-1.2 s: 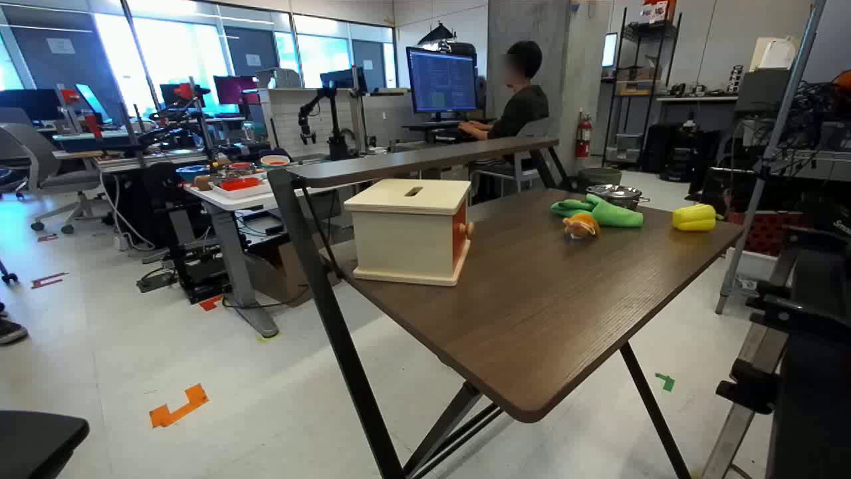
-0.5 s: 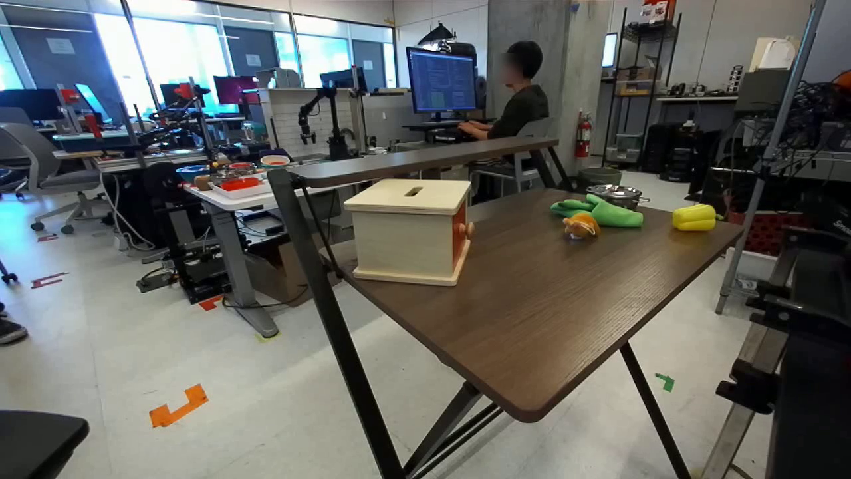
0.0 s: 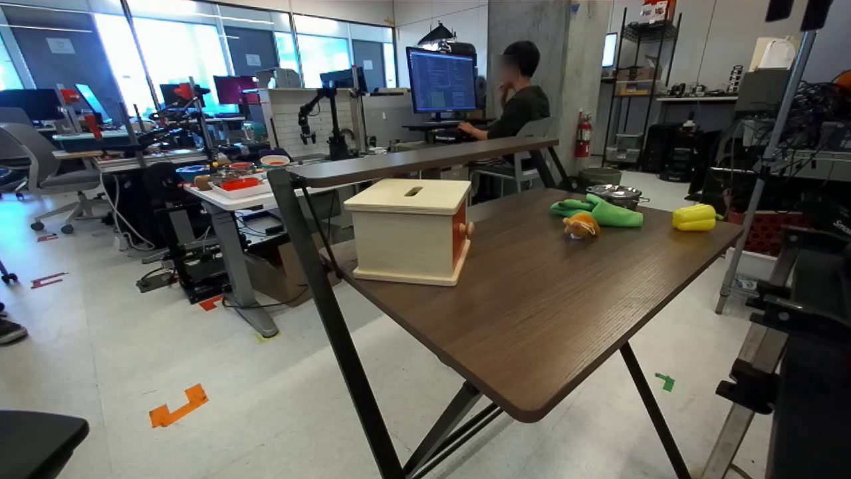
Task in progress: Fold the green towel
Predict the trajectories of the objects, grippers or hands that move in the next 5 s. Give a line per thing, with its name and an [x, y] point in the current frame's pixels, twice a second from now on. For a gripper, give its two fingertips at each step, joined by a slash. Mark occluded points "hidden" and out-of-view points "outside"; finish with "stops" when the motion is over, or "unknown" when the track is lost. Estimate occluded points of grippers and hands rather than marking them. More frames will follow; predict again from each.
gripper: [812, 28]/[780, 21] [736, 82]/[711, 84] [684, 114]/[670, 127] [641, 136]/[632, 152] [615, 152]/[610, 167] [604, 154]/[600, 168] [604, 160]/[603, 174] [604, 173]/[608, 188] [603, 178]/[611, 193] [590, 184]/[601, 198] [585, 203]/[595, 215]

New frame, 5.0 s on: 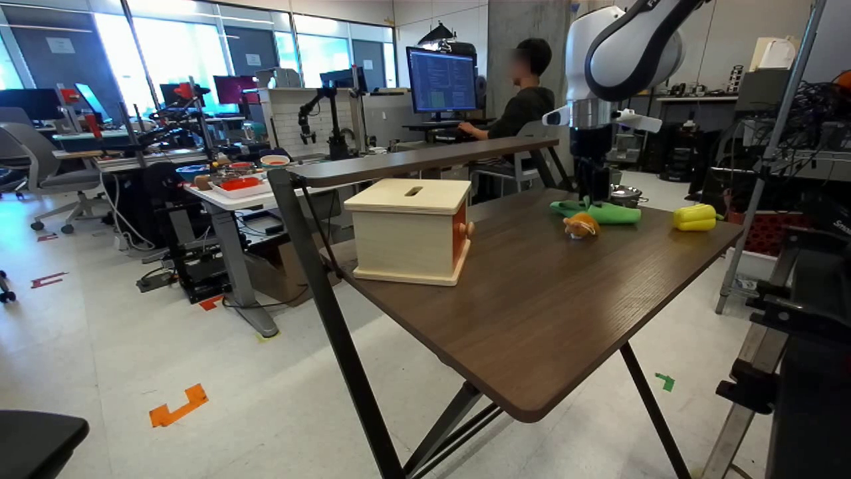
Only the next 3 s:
green towel: [597, 212] [591, 207] [585, 204] [581, 195] [584, 192] [586, 200] [586, 201]
gripper: [585, 203]/[595, 215] [584, 205]/[587, 209] [581, 205]/[583, 207] [575, 180]/[575, 183] [581, 178]/[581, 184] [586, 177]/[585, 201] [584, 148]/[580, 180]

